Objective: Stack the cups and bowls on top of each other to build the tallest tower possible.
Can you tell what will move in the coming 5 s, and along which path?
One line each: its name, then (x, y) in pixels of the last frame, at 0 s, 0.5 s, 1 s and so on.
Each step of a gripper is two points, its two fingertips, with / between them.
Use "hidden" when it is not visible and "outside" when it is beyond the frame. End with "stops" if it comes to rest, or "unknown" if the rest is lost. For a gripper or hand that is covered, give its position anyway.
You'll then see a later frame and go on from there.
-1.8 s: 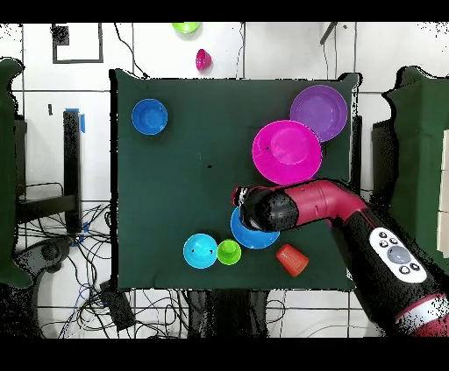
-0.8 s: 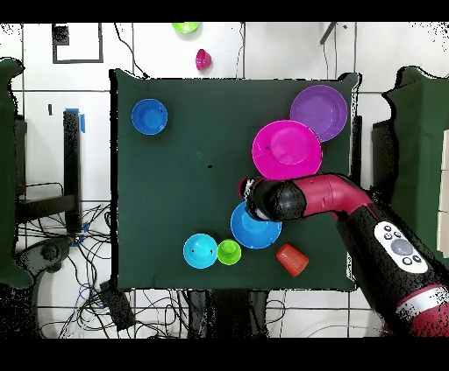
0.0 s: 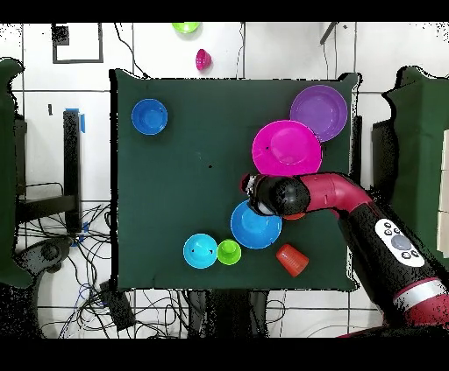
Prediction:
large pink bowl: (287, 153) (287, 153) (287, 153) (287, 153) (287, 153) (287, 153) (287, 153) (287, 153) (287, 153) (287, 153) (278, 145)
gripper: (246, 181)/(258, 186) (247, 181)/(258, 186) (249, 182)/(260, 187) (250, 182)/(261, 187) (265, 173)/(277, 177) (272, 164)/(286, 168) (269, 166)/(282, 170) (261, 168)/(274, 171) (260, 166)/(272, 169) (258, 165)/(271, 168) (251, 158)/(264, 160)

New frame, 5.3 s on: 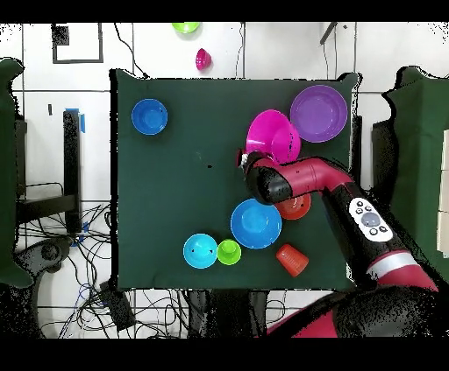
large pink bowl: (273, 140) (272, 127) (274, 116) (274, 112) (274, 110) (273, 111) (273, 113) (272, 115) (270, 117) (272, 116) (275, 122)
gripper: (243, 148)/(255, 149) (246, 128)/(257, 130) (247, 119)/(259, 120) (247, 116)/(258, 117) (246, 115)/(258, 115) (246, 117)/(258, 117) (247, 122)/(259, 121) (253, 132)/(265, 133) (259, 144)/(272, 145) stops

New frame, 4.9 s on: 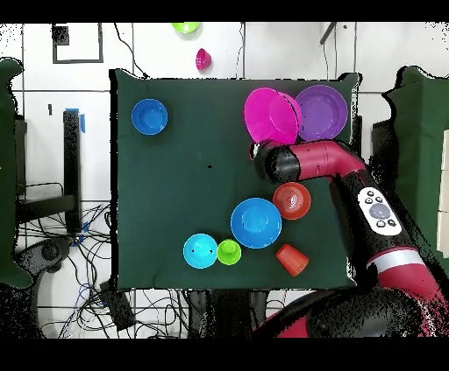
large pink bowl: (272, 118) (280, 130) (280, 127) (280, 126) (280, 115) (281, 120) stops
gripper: (259, 145)/(272, 145) (255, 142)/(268, 141) (256, 140)/(268, 139) (257, 144)/(269, 144) (254, 155)/(268, 153) (260, 154)/(274, 153) (274, 163)/(288, 165) (274, 170)/(288, 171) (271, 161)/(286, 161) (281, 181)/(296, 182) (294, 188)/(308, 190)

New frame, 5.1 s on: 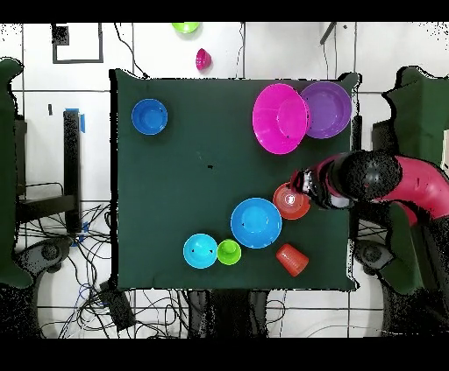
tan towel: hidden hidden hidden hidden hidden hidden (3, 123) (2, 145) hidden hidden hidden
gripper: (294, 185)/(308, 187) (287, 165)/(299, 165) (276, 167)/(288, 167) (287, 163)/(300, 161) (300, 148)/(315, 145) (301, 143)/(315, 138) (314, 126)/(328, 121) (332, 119)/(345, 112) (331, 106)/(345, 98) (321, 97)/(335, 89) (311, 103)/(324, 97)

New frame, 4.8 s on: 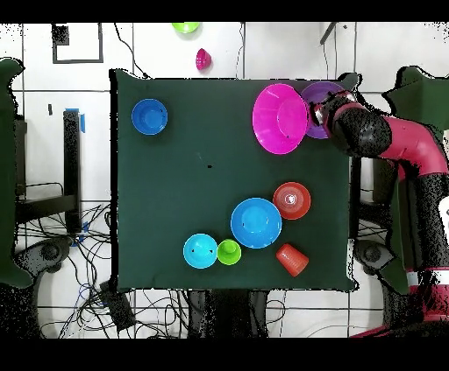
large pink bowl: (281, 119) (277, 127) (248, 139) (235, 138) (241, 134) (258, 122) (260, 132) (260, 127) stops
tan towel: hidden (37, 212) (69, 208) (105, 162) (109, 148) stops
gripper: (314, 101)/(327, 94) (305, 109)/(318, 102) (274, 116)/(287, 108) (250, 116)/(264, 110) (275, 122)/(289, 117) (276, 141)/(290, 136) (258, 156)/(271, 151) (256, 156)/(270, 153) (282, 163)/(296, 164) (278, 169)/(291, 168) (276, 164)/(289, 163)

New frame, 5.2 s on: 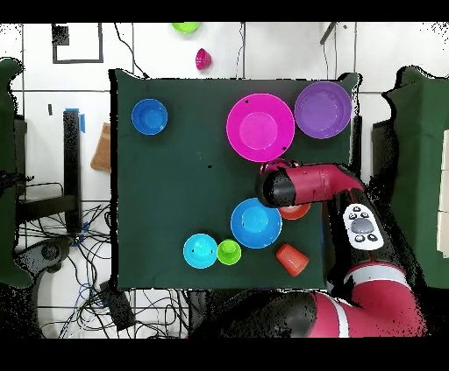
gripper: (277, 163)/(290, 163) (277, 161)/(291, 161) (281, 159)/(295, 159) (284, 160)/(299, 162) (289, 157)/(304, 159) (285, 158)/(299, 160) (275, 161)/(289, 163) (271, 162)/(284, 163) (274, 163)/(287, 165) (279, 165)/(292, 166) (280, 168)/(293, 170)

